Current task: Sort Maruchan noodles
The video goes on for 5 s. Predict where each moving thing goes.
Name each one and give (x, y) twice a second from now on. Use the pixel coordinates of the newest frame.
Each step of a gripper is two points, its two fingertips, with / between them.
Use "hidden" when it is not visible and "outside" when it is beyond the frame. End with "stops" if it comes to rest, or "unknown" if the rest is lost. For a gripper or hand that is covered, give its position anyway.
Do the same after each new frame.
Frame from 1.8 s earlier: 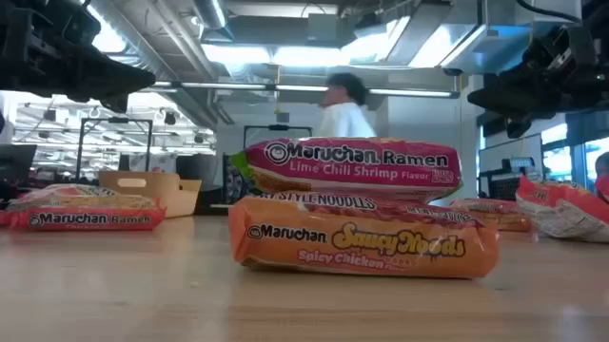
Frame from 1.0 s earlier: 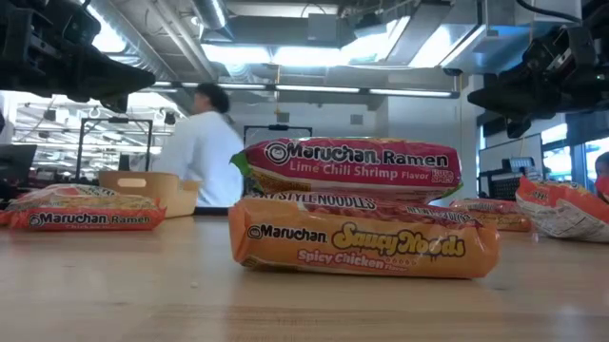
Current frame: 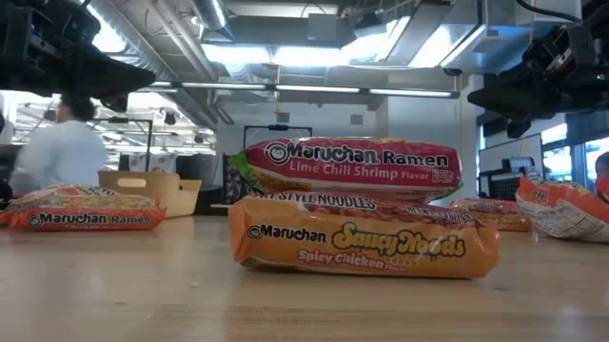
robot's left gripper: (154, 77)/(154, 76) (151, 14)/(151, 13) (163, 5)/(163, 4) outside outside (295, 27)/(294, 10) (281, 27)/(278, 1) (260, 111)/(263, 86) (250, 168)/(258, 143) (265, 186)/(276, 152) (245, 192)/(262, 149)
robot's right gripper: (469, 99)/(469, 99) (469, 99)/(469, 99) (465, 100)/(465, 100) (466, 100)/(466, 100) (468, 87)/(468, 87) (484, 58)/(484, 58) (496, 49)/(496, 49) (515, 36)/(515, 36) (539, 62)/(539, 62) (534, 87)/(534, 87) (495, 98)/(495, 98)

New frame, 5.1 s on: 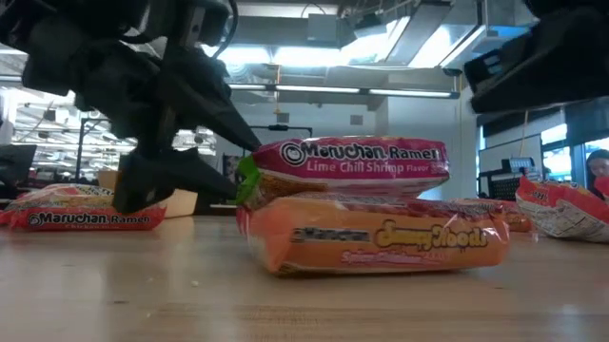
pink Lime Chili Shrimp ramen packet: (344, 171) (341, 172) (344, 174) (353, 170) (364, 166) (366, 157) (370, 154) (369, 132) (373, 94) (375, 100) (373, 82)
robot's left gripper: (237, 195)/(255, 152) (215, 202)/(236, 157) (245, 205)/(267, 159) (287, 195)/(311, 151) (306, 173)/(327, 130) (319, 149)/(331, 122) (319, 145)/(330, 120) (322, 124)/(329, 102) (333, 94)/(339, 85) (337, 100)/(343, 93) (331, 90)/(337, 80)
robot's right gripper: (470, 111)/(470, 111) (419, 142)/(419, 142) (413, 136)/(413, 136) (414, 163)/(414, 163) (402, 161)/(402, 161) (397, 153)/(397, 153) (429, 49)/(429, 49) outside/(413, 14) outside/(362, 47) (373, 81)/(356, 102) (364, 71)/(360, 76)

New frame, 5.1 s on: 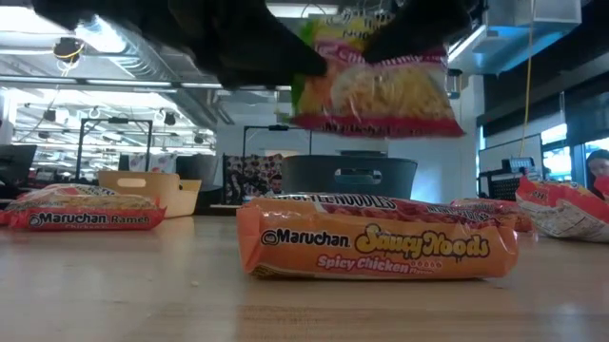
pink Lime Chili Shrimp ramen packet: (373, 78) (348, 58) (340, 121) (329, 155) (323, 170) (327, 179) (331, 183) stops
robot's left gripper: (319, 77)/(324, 66) (266, 95)/(266, 87) (269, 145)/(269, 144) (269, 144)/(271, 143) (270, 144)/(272, 142) (270, 144)/(272, 142) (271, 142)/(273, 140) (275, 139)/(277, 136) (294, 110)/(299, 100) (310, 132)/(316, 121) (300, 104)/(307, 92)
robot's right gripper: (363, 57)/(360, 62) (341, 51)/(340, 53) (331, 119)/(330, 119) (321, 153)/(320, 153) (319, 181)/(318, 179) (319, 182)/(316, 178) (323, 167)/(320, 161) (369, 104)/(362, 106) (492, 109)/(464, 115) (505, 140)/(479, 137) (429, 127)/(432, 122)

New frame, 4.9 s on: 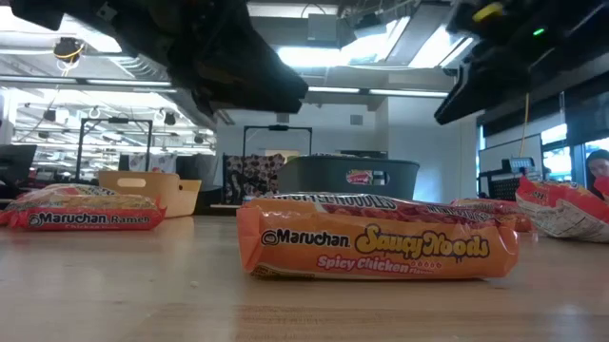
robot's left gripper: (301, 104)/(307, 91) (300, 107)/(308, 97) (317, 108)/(322, 101) (317, 113)/(321, 105) stops
robot's right gripper: (435, 123)/(435, 118) (441, 163)/(450, 159) (459, 191)/(475, 186) (468, 203)/(483, 197) (470, 212)/(481, 205) (469, 213)/(475, 210) (471, 211)/(472, 211) (465, 197)/(465, 197) (450, 176)/(450, 176) (455, 201)/(468, 194) (447, 211)/(466, 201)

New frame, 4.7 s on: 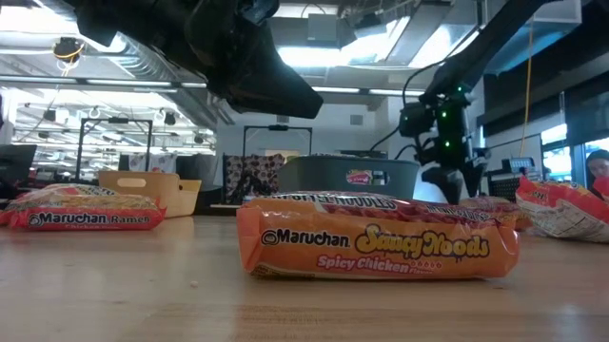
orange-pink ramen packet: (486, 214) (486, 215) (485, 215) (485, 216) (485, 216) (483, 215) (474, 215) (464, 215) hidden hidden hidden
robot's right gripper: (454, 210)/(471, 198) (443, 212)/(462, 203) (459, 224)/(477, 208) (461, 224)/(479, 207) (466, 218)/(473, 210) (465, 215)/(470, 209) (446, 210)/(453, 207) (418, 206)/(422, 207) (408, 207)/(412, 203) (408, 216)/(420, 200) (408, 225)/(420, 208)

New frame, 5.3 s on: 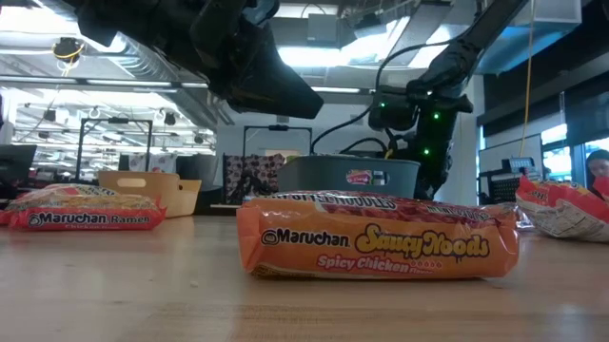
orange-pink ramen packet: hidden hidden hidden (429, 161) (427, 197) (435, 211) hidden hidden hidden hidden hidden
robot's left gripper: (317, 113)/(322, 107) (317, 114)/(322, 107) (317, 113)/(322, 106) (318, 112)/(323, 105) (321, 105)/(327, 98) (327, 92)/(334, 82) stops
robot's right gripper: (412, 224)/(423, 208) (416, 217)/(420, 209) (417, 204)/(421, 198) (425, 164)/(429, 161) (421, 110)/(423, 109) (431, 111)/(431, 111) (431, 165)/(434, 171) (461, 198)/(465, 205) (457, 200)/(463, 201) (436, 181)/(448, 199) (427, 206)/(441, 228)

